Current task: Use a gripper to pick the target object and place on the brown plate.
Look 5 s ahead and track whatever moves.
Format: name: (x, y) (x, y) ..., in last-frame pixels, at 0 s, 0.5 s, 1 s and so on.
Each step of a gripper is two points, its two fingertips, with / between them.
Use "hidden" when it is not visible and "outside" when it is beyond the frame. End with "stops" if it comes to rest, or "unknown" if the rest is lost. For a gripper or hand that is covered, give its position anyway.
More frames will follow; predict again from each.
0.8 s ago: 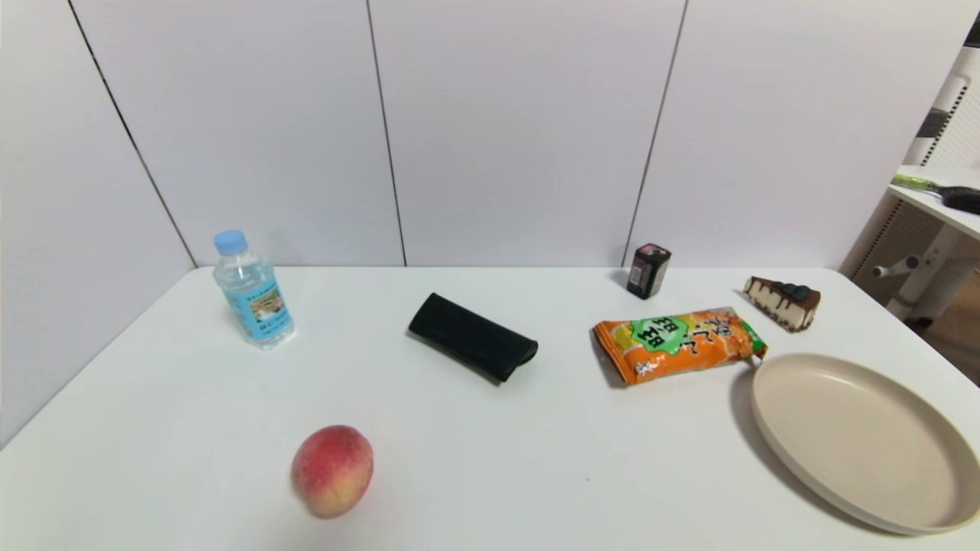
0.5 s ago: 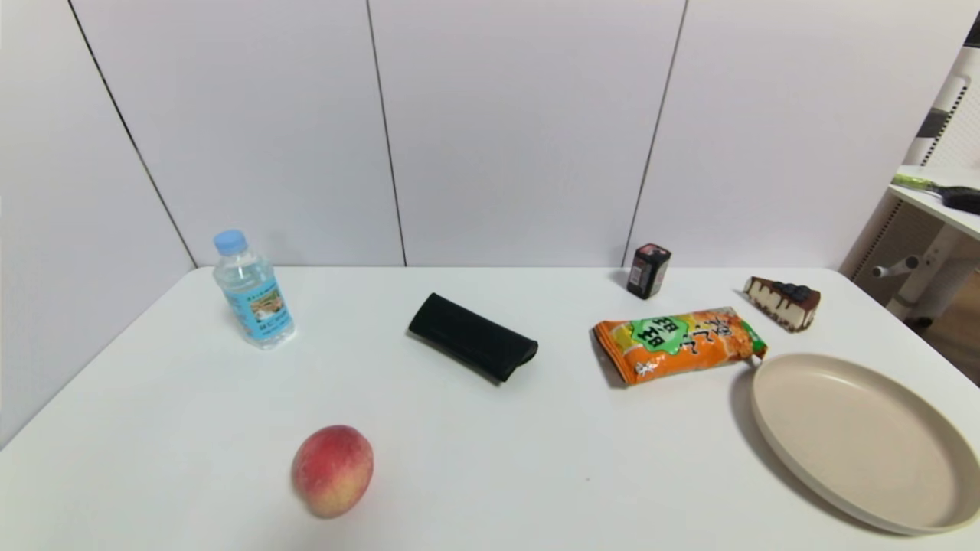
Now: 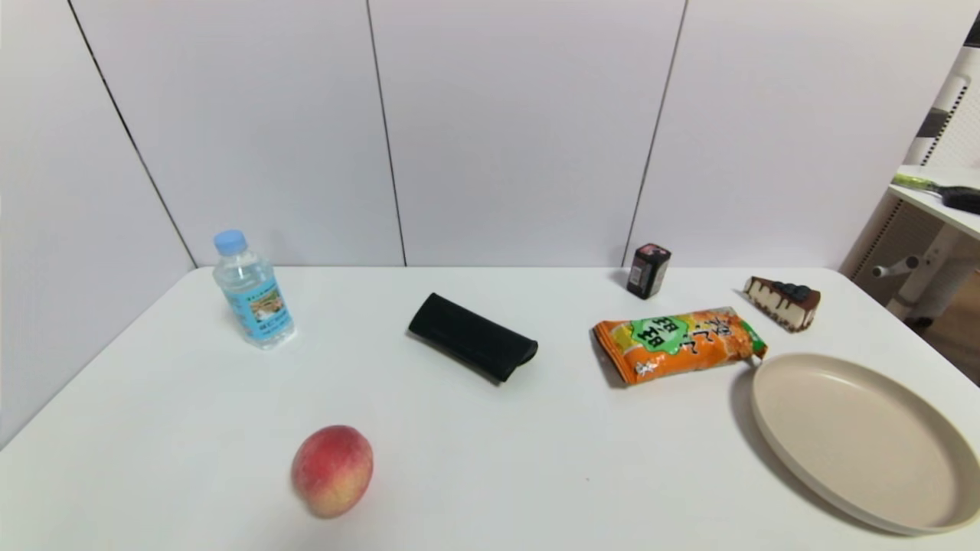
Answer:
small black box: (648, 271) (648, 271) (648, 271) (648, 271) (648, 271) (648, 271) (648, 270) (649, 269) (671, 252) (783, 279) (881, 351)
robot's right gripper: outside outside (925, 65)/outside (725, 133)/(793, 130) (656, 230)/(709, 223) (635, 270)/(681, 260) (629, 276)/(675, 266) (635, 269)/(655, 264) (646, 257)/(667, 252) (754, 251)/(780, 245) (861, 367)/(893, 361)

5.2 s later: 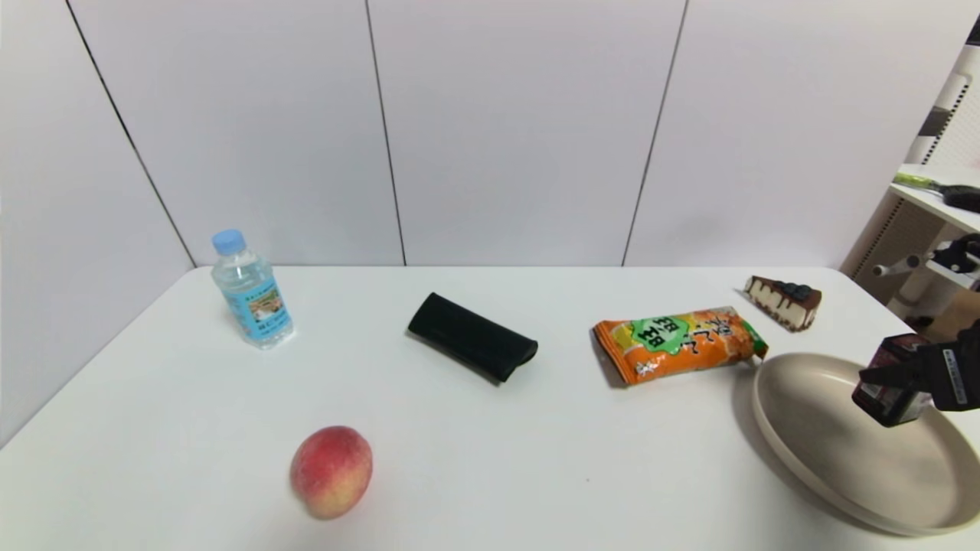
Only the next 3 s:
small black box: (899, 381) (880, 395) (870, 403) (861, 409) stops
robot's right gripper: (863, 379)/(895, 374) (846, 394)/(877, 390) (833, 402)/(882, 393) (880, 344)/(952, 328) outside outside outside

